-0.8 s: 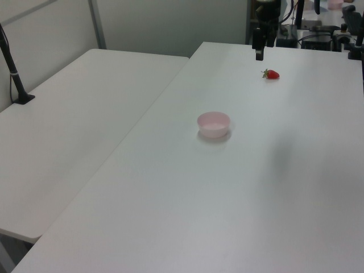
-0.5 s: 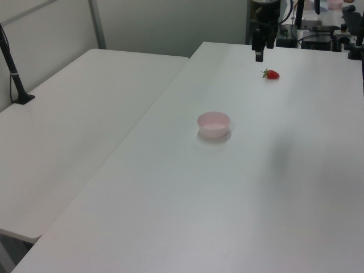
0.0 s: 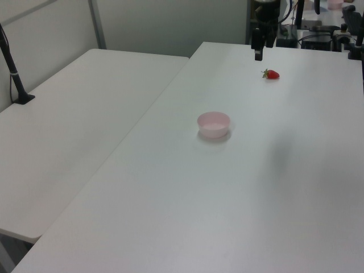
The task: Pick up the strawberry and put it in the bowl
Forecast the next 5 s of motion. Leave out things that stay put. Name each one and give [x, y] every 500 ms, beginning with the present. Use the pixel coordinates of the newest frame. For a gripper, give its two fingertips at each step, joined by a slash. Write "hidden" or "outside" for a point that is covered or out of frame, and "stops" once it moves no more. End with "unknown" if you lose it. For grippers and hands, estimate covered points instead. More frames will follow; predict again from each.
red strawberry: [271, 75] [271, 75] [271, 75] [271, 75] [271, 75] [270, 74] [260, 72] [233, 80] [219, 102] [218, 115] [218, 125]
gripper: [269, 48]/[259, 60] [267, 41]/[258, 53] [265, 49]/[260, 60] [269, 58]/[263, 67] [274, 67]/[267, 77] [275, 74]/[269, 83] [263, 70]/[260, 76] [233, 80]/[230, 86] [220, 103]/[217, 109] [221, 117]/[218, 123] [222, 123]/[217, 132]

